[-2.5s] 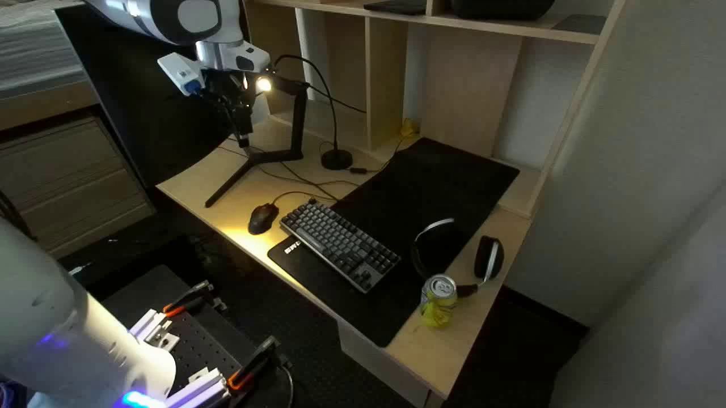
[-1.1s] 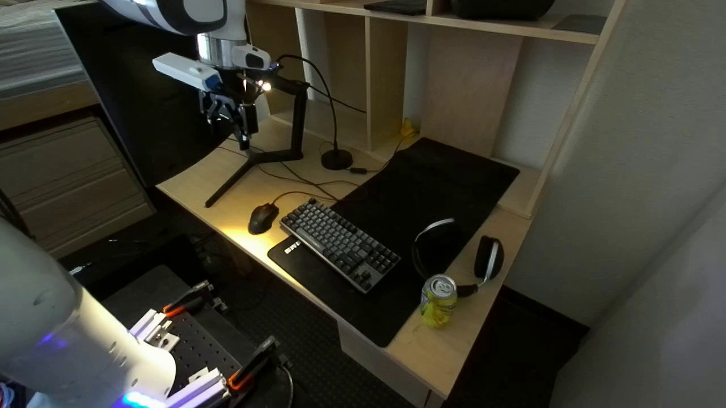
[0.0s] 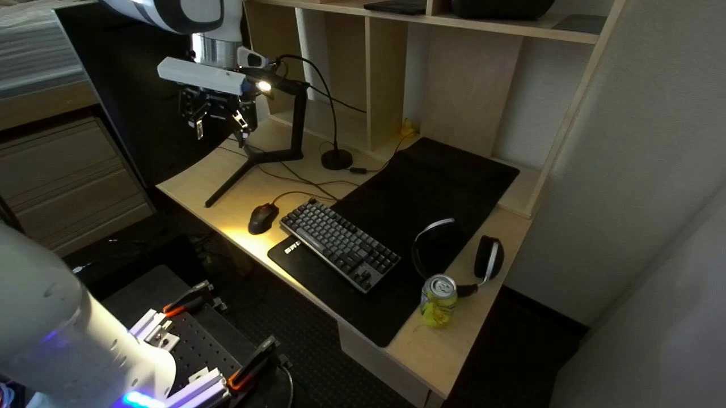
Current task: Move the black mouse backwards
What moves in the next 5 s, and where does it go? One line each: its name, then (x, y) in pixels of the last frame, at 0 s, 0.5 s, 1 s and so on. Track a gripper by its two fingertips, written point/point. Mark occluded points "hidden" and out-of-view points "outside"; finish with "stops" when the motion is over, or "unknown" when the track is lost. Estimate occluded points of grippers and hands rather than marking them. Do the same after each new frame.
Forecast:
gripper: (242, 145)/(203, 138) (244, 145)/(204, 139) (222, 152)/(177, 143) (219, 153)/(173, 144) (219, 153)/(173, 144) (230, 168)/(187, 161) (245, 184)/(207, 182) (253, 174)/(216, 174) (248, 171)/(211, 168) (248, 171)/(211, 168) (254, 176)/(218, 174)

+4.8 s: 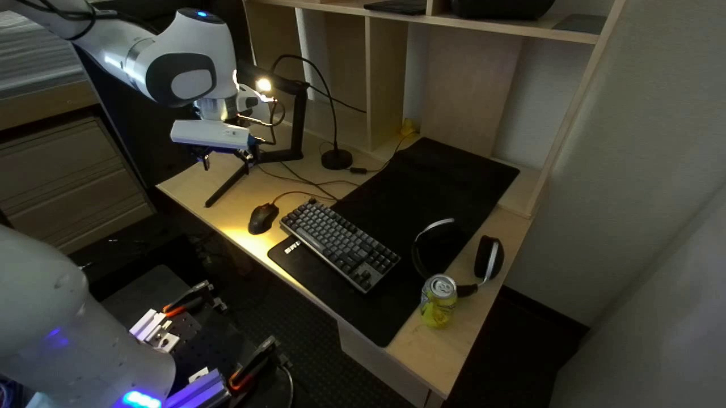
gripper: (248, 171)/(211, 168) (258, 198)/(225, 198) (259, 203)/(227, 204) (261, 201)/(230, 202) (256, 212)/(224, 212) (258, 206)/(227, 205) (258, 206)/(227, 205) (262, 210)/(232, 209) (267, 213)/(237, 212) stops

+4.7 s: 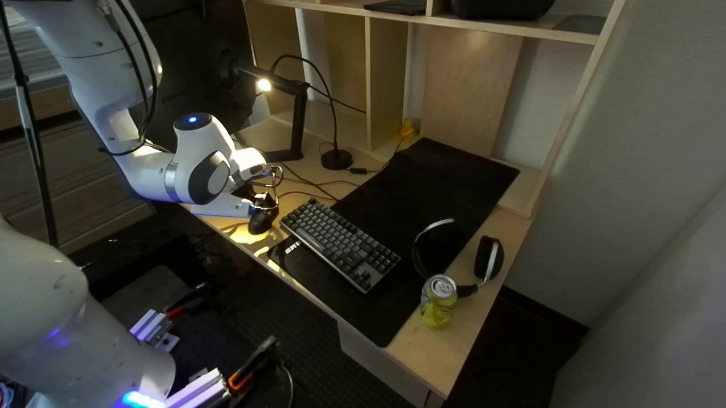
gripper: (268, 215)/(240, 213) (269, 216)/(240, 214) (265, 215)/(236, 213) (272, 219)/(244, 217) (272, 219)/(244, 217) (278, 217)/(250, 216) (264, 217)/(238, 216) (266, 217)/(241, 216) (266, 215)/(249, 214) (262, 216)/(245, 215) (252, 217)/(234, 215)

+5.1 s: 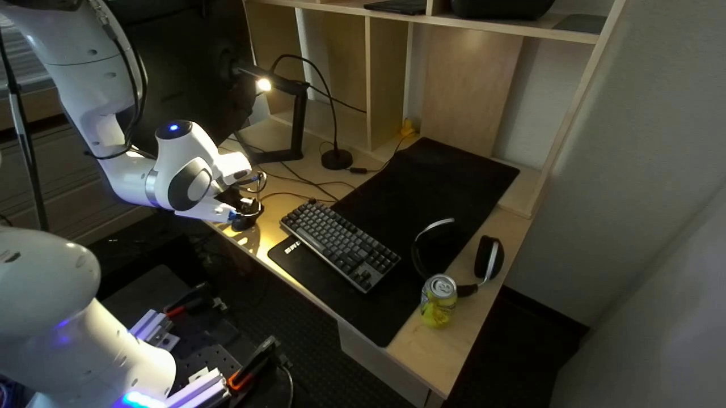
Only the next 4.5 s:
black computer mouse: (248, 215) (250, 216) (250, 216) (273, 198) (300, 182) (343, 161) (374, 151) (417, 174) (415, 194) (417, 197)
gripper: (252, 217)/(234, 215) (253, 217)/(236, 215) (253, 218)/(236, 215) (272, 211)/(256, 206) (311, 182)/(297, 173) (335, 172)/(323, 160) (371, 158)/(362, 144) (411, 184)/(407, 169) (404, 207)/(403, 193) (403, 210)/(405, 192)

